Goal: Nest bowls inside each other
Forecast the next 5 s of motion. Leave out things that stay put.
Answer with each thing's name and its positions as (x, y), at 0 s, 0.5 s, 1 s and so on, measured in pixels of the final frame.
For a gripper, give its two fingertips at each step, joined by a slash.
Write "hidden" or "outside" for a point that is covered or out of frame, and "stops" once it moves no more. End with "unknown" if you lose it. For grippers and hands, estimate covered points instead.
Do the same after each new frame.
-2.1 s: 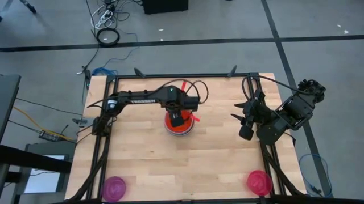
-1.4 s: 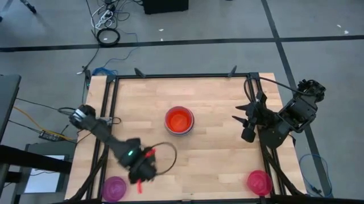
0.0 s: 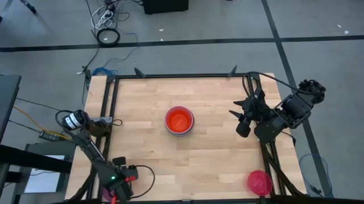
purple translucent bowl: (114, 189) (132, 181) (158, 150) (172, 127) (179, 119) stops
pink translucent bowl: (259, 183) (259, 183) (259, 183) (259, 183) (259, 183) (259, 183) (259, 183) (259, 183) (259, 183) (257, 182) (241, 170)
robot's left gripper: (123, 175)/(124, 182) (133, 170)/(133, 170) (155, 139)/(155, 139) (171, 109)/(171, 109) (172, 113)/(173, 113) (171, 112)/(174, 117) (167, 112)/(173, 120) (171, 122)/(176, 133) (166, 127)/(172, 139) stops
robot's right gripper: (230, 111)/(233, 103) (230, 111)/(233, 103) (230, 111)/(233, 103) (230, 111)/(233, 103) (230, 111)/(234, 103) (230, 112)/(233, 104) (234, 124)/(236, 117) (252, 168)/(254, 161) (260, 175)/(262, 168) (256, 174)/(258, 168) (246, 165)/(246, 165)

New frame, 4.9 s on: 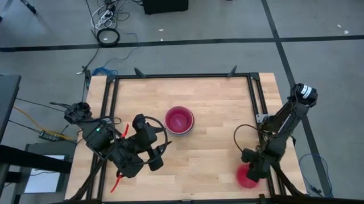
pink translucent bowl: (248, 176) (213, 149) (189, 129) (184, 120) stops
robot's left gripper: (166, 129)/(171, 141) (166, 128)/(171, 140) (166, 128)/(172, 141) (166, 130)/(172, 142) (166, 130)/(172, 142) (166, 131)/(172, 143) (145, 132)/(151, 144) (132, 128)/(135, 134) (140, 122)/(140, 122) (138, 118)/(138, 118) (134, 115)/(134, 115)
robot's right gripper: (251, 168)/(251, 168) (211, 141)/(211, 141) (184, 118)/(184, 118) (185, 108)/(185, 108) (184, 109)/(184, 107) (183, 109)/(185, 102) (214, 99)/(214, 99) (235, 113)/(235, 113) (226, 120)/(226, 120) (222, 118)/(222, 118) (217, 108)/(217, 108)

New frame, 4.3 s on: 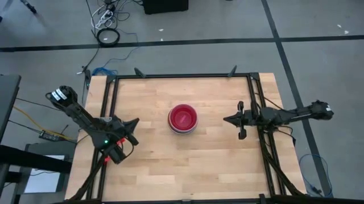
robot's left gripper: (139, 119)/(139, 119) (136, 117)/(136, 117) (128, 108)/(128, 108) (123, 95)/(123, 95) (122, 93)/(122, 93) (121, 91)/(121, 91) (121, 91)/(121, 91) (123, 92)/(123, 92) (127, 106)/(128, 106) stops
robot's right gripper: (224, 119)/(224, 119) (219, 110)/(219, 110) (215, 104)/(215, 104) (211, 105)/(211, 105) (204, 103)/(204, 103) (203, 102)/(203, 102) (215, 102)/(215, 102) (218, 96)/(218, 96) stops

